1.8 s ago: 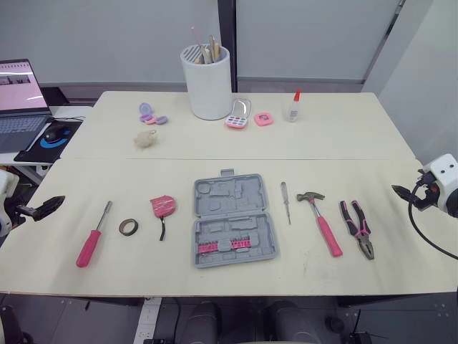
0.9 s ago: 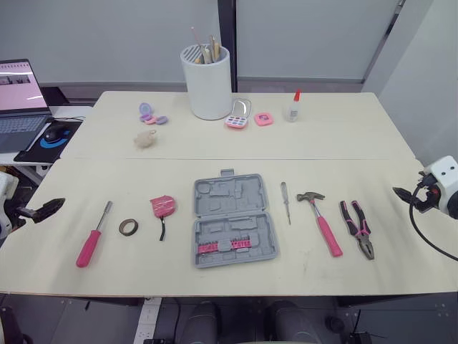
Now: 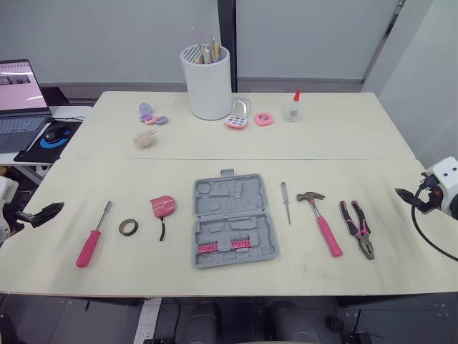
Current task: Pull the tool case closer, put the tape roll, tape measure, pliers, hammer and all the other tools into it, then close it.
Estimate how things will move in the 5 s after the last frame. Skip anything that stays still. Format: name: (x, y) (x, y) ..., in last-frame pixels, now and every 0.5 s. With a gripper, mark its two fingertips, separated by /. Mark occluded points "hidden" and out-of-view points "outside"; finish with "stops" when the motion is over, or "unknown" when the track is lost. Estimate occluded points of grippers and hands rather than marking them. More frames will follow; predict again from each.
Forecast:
grey plastic tool case: (234, 221) (234, 221) (234, 221) (234, 221) (234, 221) (235, 220) (237, 219) (240, 227) (242, 243) (241, 251) (241, 258)
left gripper: (19, 189)/(64, 203) (20, 197)/(61, 207) (51, 207)/(81, 220) (136, 207)/(148, 223) (175, 216)/(181, 222) (191, 216)/(195, 219) (201, 213)/(205, 215) (205, 219)/(209, 221) (206, 233)/(209, 235) (205, 241)/(208, 243) (204, 248)/(207, 250)
right gripper: (421, 173)/(395, 188) (411, 165)/(387, 182) (349, 156)/(335, 182) (296, 182)/(293, 207) (280, 200)/(280, 207) (272, 206)/(272, 209) (268, 210)/(267, 212) (273, 221)/(272, 223) (275, 236)/(275, 238) (276, 244)/(276, 246) (276, 251)/(276, 253)

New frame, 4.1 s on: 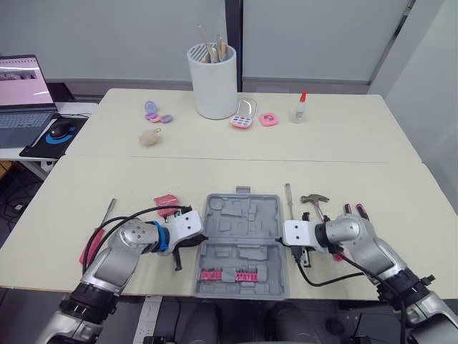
grey plastic tool case: (242, 246) (241, 253) (241, 260) (240, 265) stops
left gripper: (205, 236)/(209, 238) (204, 243)/(208, 245) (203, 250)/(206, 252) (203, 255)/(205, 257) (186, 238)/(190, 243) (125, 214)/(138, 223) (37, 209)/(64, 218) (37, 213)/(64, 224) (41, 217)/(69, 228) (35, 218)/(64, 228) (53, 217)/(78, 231)
right gripper: (276, 239)/(276, 241) (276, 246)/(276, 248) (277, 252)/(277, 255) (277, 258)/(277, 260) (293, 239)/(293, 244) (338, 207)/(332, 220) (399, 189)/(383, 209) (402, 190)/(385, 209) (389, 183)/(374, 203) (386, 183)/(371, 203) (334, 175)/(324, 204)

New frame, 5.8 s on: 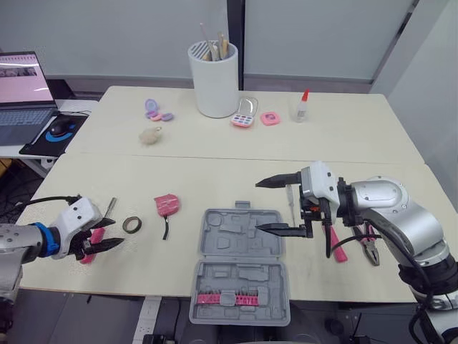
black tape roll: (130, 226) (130, 226) (126, 223) (117, 213) (182, 211) (209, 218) (212, 218) stops
left gripper: (116, 221)/(125, 239) (127, 225)/(135, 241) (131, 222)/(136, 231) (120, 213)/(125, 217) (184, 211)/(188, 217) (212, 217)/(215, 222) (215, 218)/(218, 223) (216, 218)/(219, 224) (218, 213)/(221, 224) (212, 201)/(216, 212) (211, 202)/(218, 211)
right gripper: (255, 185)/(255, 226) (257, 188)/(256, 229) (257, 191)/(257, 232) (257, 193)/(256, 234) (255, 199)/(254, 238) (258, 199)/(255, 239) (261, 203)/(257, 241) (262, 202)/(258, 241) (262, 201)/(258, 240) stops

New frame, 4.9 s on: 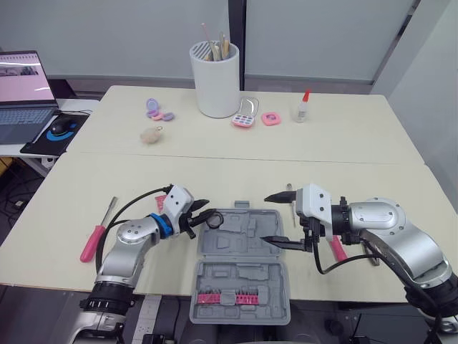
left gripper: (210, 201)/(217, 209) (217, 205)/(221, 216) (138, 204)/(152, 215) (59, 204)/(82, 214) (36, 209)/(62, 218) (34, 210)/(60, 219) (58, 216)/(84, 225) (99, 226)/(125, 236) (134, 233)/(161, 242) (146, 221)/(176, 224) (153, 217)/(178, 218)
right gripper: (263, 200)/(260, 238) (266, 201)/(263, 238) (325, 191)/(316, 221) (383, 181)/(370, 203) (401, 182)/(386, 202) (403, 183)/(387, 203) (365, 180)/(353, 205) (302, 176)/(296, 208) (253, 172)/(252, 211) (260, 174)/(258, 211) (265, 174)/(261, 210)

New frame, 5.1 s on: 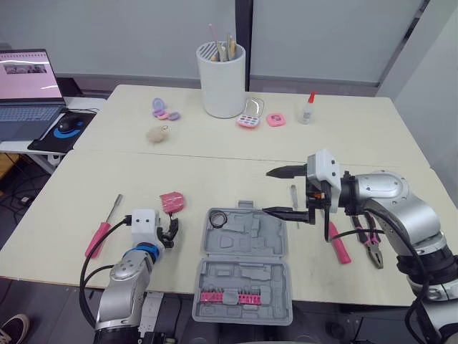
pink tape measure: (171, 203) (172, 203) (168, 224) (169, 236) (170, 248) (171, 259) (171, 259) (171, 257) (193, 242) (230, 219) (254, 206)
left gripper: (154, 216)/(177, 218) (165, 216)/(168, 216) (168, 240)/(172, 242) (161, 241)/(167, 253) (154, 242)/(162, 263) (147, 243)/(157, 274) (163, 243)/(169, 274) (171, 243)/(175, 271) (195, 228)/(198, 256) (232, 203)/(234, 234) (256, 189)/(258, 222)
right gripper: (266, 174)/(261, 209) (267, 177)/(263, 213) (262, 188)/(260, 225) (260, 188)/(258, 226) (258, 189)/(256, 226) (256, 190)/(255, 226) (262, 191)/(261, 228) (266, 193)/(265, 229) (263, 196)/(261, 225) (256, 200)/(251, 217) (252, 205)/(246, 211)

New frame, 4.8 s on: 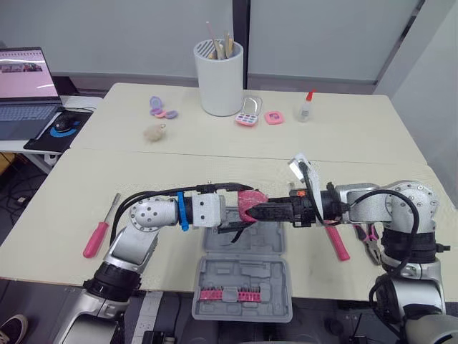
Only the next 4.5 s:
pink tape measure: (253, 206) (256, 207) (277, 211) (321, 244) (308, 257) (313, 259) stops
left gripper: (254, 188)/(256, 221) (258, 190)/(260, 224) (253, 187)/(260, 228) (248, 217)/(254, 264) (243, 225)/(249, 270) (248, 224)/(253, 270) (251, 231)/(255, 280) (253, 237)/(256, 288) (250, 239)/(253, 289) (247, 235)/(250, 284)
right gripper: (251, 203)/(245, 212) (253, 208)/(248, 210) (275, 211)/(270, 213) (316, 242)/(312, 244) (304, 256)/(300, 258) (316, 258)/(312, 260) (317, 247)/(316, 267) (316, 239)/(318, 273) (310, 242)/(311, 274) (310, 245)/(310, 274)

